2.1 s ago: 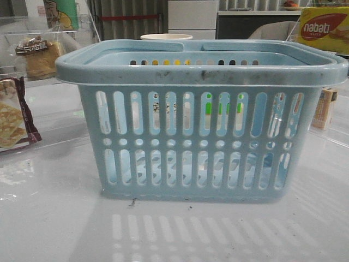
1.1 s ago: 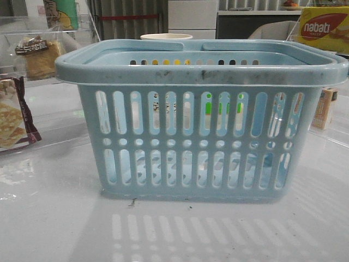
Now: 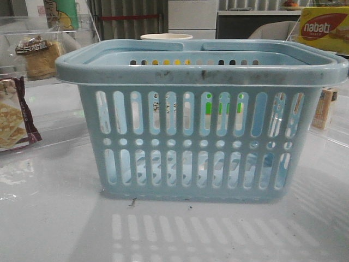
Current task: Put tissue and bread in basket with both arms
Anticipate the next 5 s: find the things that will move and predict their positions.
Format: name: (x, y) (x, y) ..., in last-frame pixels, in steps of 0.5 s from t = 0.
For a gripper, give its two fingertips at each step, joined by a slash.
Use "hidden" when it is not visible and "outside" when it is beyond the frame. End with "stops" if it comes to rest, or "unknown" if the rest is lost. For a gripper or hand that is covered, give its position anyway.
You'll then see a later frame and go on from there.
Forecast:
black tissue pack: hidden hidden hidden hidden hidden hidden (209, 64) (231, 127) (244, 165) stops

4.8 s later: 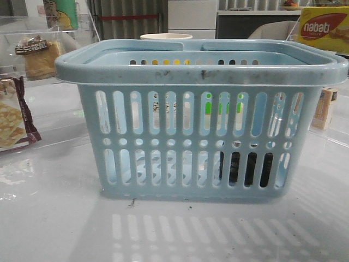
bread in clear wrapper: (40, 57) (40, 57) (40, 57) (36, 54) (27, 13) (113, 10) (158, 119) (165, 145) stops
left gripper: outside (18, 39)/(8, 29) (39, 59)/(42, 49) (33, 60)/(44, 54) outside outside (135, 19)/(166, 19) outside outside outside outside

